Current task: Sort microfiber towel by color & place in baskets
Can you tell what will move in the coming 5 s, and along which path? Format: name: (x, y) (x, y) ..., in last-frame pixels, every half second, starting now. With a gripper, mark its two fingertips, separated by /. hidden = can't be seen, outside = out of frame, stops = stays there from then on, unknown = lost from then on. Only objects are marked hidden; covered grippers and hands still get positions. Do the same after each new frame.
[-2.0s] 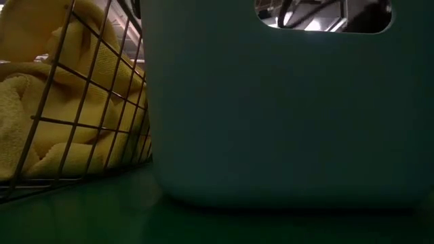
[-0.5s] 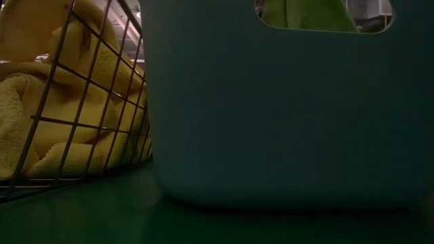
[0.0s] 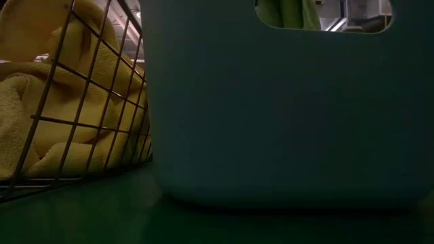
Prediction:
green microfiber towel: (286, 17) (283, 17) (285, 10) hidden (127, 11) (120, 33) (122, 45) (126, 55) (126, 64) (120, 73) hidden
left gripper: outside outside outside outside outside (114, 15)/(119, 15) (117, 26)/(123, 26) (121, 40)/(127, 39) (120, 48)/(132, 46) (110, 45)/(138, 42) (113, 47)/(141, 42)

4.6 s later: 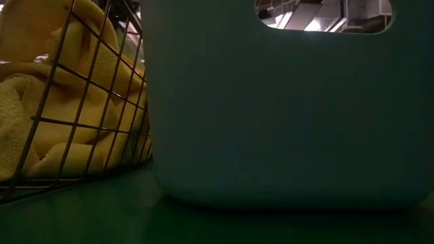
orange microfiber towel: hidden hidden hidden hidden hidden hidden hidden hidden (334, 27) (305, 3) (312, 12)
left gripper: (108, 44)/(139, 41) (114, 48)/(141, 43) (119, 51)/(142, 44) stops

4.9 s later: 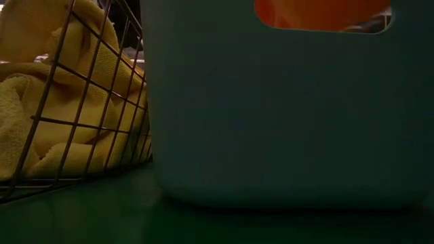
orange microfiber towel: (315, 10) (297, 17) (278, 24) hidden hidden hidden hidden hidden hidden hidden hidden

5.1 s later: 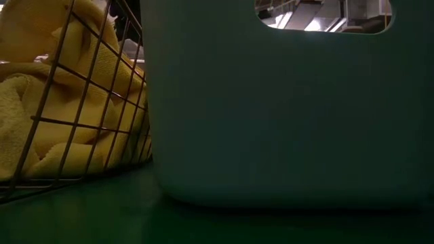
right gripper: outside outside (298, 33)/(305, 33) (298, 61)/(309, 61) (295, 75)/(305, 75) (298, 81)/(309, 81) (305, 82)/(316, 82) (312, 84)/(324, 84) (319, 85)/(332, 85) (304, 77)/(322, 77) (299, 51)/(323, 50)

